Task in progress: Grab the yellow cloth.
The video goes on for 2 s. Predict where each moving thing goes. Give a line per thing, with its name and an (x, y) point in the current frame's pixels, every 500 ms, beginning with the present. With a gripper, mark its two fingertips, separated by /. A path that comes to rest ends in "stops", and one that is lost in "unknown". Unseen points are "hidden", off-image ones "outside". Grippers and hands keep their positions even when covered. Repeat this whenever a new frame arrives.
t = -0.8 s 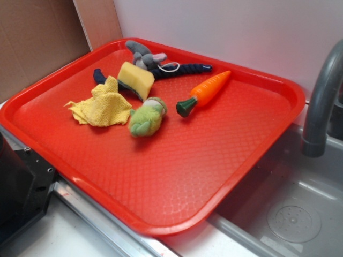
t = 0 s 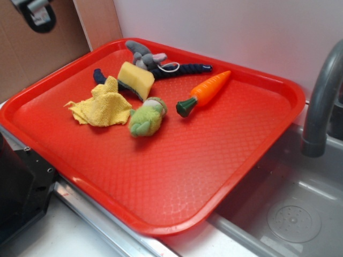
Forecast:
yellow cloth: (102, 107) (102, 107) (100, 108) (81, 79) (63, 50)
robot's right gripper: (37, 18)/(52, 29) (96, 63)/(105, 82) (113, 97)/(121, 114) (113, 107)/(117, 115) (73, 52)/(79, 56)

